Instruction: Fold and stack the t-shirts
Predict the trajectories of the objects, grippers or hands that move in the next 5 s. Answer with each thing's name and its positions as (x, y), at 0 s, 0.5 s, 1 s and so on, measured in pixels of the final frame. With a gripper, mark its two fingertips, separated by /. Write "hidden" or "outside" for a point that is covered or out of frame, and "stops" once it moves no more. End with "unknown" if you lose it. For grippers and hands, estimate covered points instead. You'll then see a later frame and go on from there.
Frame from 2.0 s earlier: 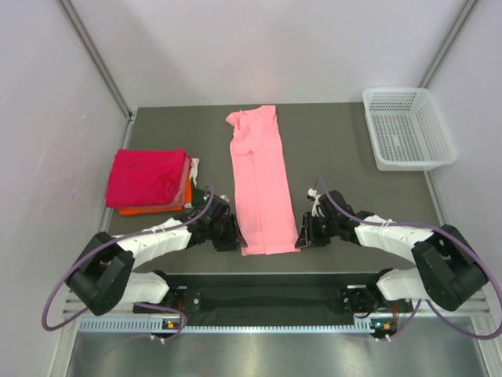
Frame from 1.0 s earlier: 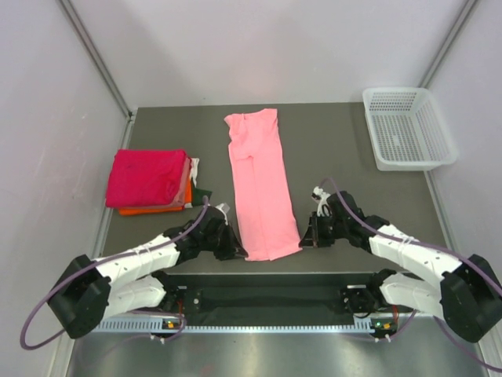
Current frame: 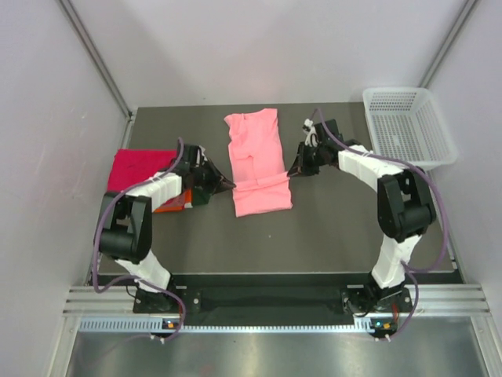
pink t-shirt: (258, 162) (257, 159) (257, 159) (257, 159) (257, 159) (259, 163) (262, 167) (265, 174) (268, 178) stops
robot's left gripper: (234, 186)/(234, 186) (235, 170)/(236, 170) (223, 185)/(234, 173) (229, 205)/(237, 198) (232, 208)/(240, 201) (235, 208)/(241, 203) (238, 208)/(238, 208) (243, 225)/(243, 225) (246, 233)/(246, 233) (246, 199)/(246, 199) (245, 161)/(245, 161)
robot's right gripper: (289, 175)/(289, 175) (280, 156)/(282, 157) (288, 176)/(299, 179) (286, 190)/(294, 192) (289, 196)/(290, 196) (284, 195)/(291, 196) (287, 199)/(287, 199) (299, 224)/(299, 224) (307, 231)/(307, 231) (302, 196)/(302, 196) (299, 164)/(299, 164)

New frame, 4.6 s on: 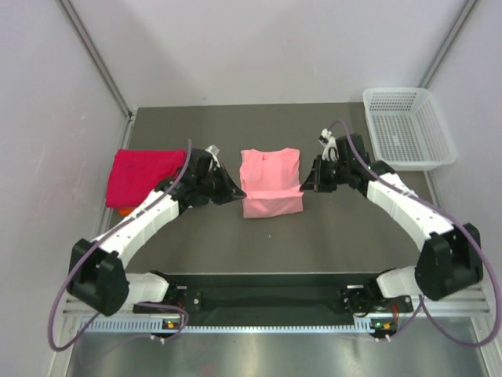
pink t-shirt: (271, 182) (271, 178) (271, 175) (271, 175) (271, 175) (271, 175) (271, 175) (276, 174) (289, 173) stops
stack of folded red and orange shirts: (152, 181) (152, 181) (152, 181) (152, 181) (152, 181) (152, 181) (153, 181) (167, 178) (192, 173) stops
robot's left gripper: (245, 195)/(245, 195) (244, 158)/(244, 158) (230, 151)/(246, 138) (235, 165)/(251, 157) (229, 165)/(245, 158) (198, 172)/(213, 172) (190, 178)/(193, 178) (212, 172)/(212, 172) (233, 167)/(248, 167) (248, 150)/(268, 149) (259, 150)/(273, 147)
robot's right gripper: (302, 189)/(302, 189) (298, 160)/(298, 160) (293, 146)/(308, 152) (294, 153)/(308, 156) (290, 156)/(299, 157) (292, 159)/(292, 159) (292, 159)/(292, 159) (307, 164)/(307, 164) (316, 159)/(327, 164) (316, 160)/(325, 165) (313, 160)/(321, 163)

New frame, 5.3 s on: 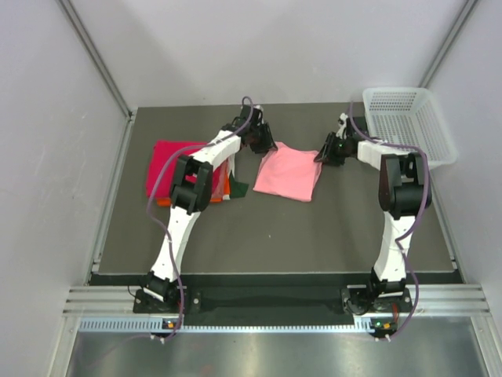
pink t-shirt: (289, 173) (286, 176) (253, 174) (220, 171) (192, 171) (181, 171) stops
robot's left gripper: (271, 151)/(276, 149) (273, 153)/(273, 153) (263, 144)/(263, 144) (199, 141)/(199, 141) (151, 154)/(151, 154) (144, 150)/(144, 150) (147, 145)/(164, 126) (189, 139)/(213, 128) (218, 193)/(242, 191) (216, 200)/(239, 198) (220, 198)/(242, 197)
robot's right gripper: (314, 161)/(318, 163) (314, 161)/(314, 161) (313, 154)/(314, 154) (272, 151)/(272, 151) (219, 157)/(219, 157) (206, 150)/(206, 150) (212, 132)/(234, 133) (281, 143)/(306, 139) (327, 187)/(354, 186) (330, 193)/(356, 194) (330, 192)/(356, 193)

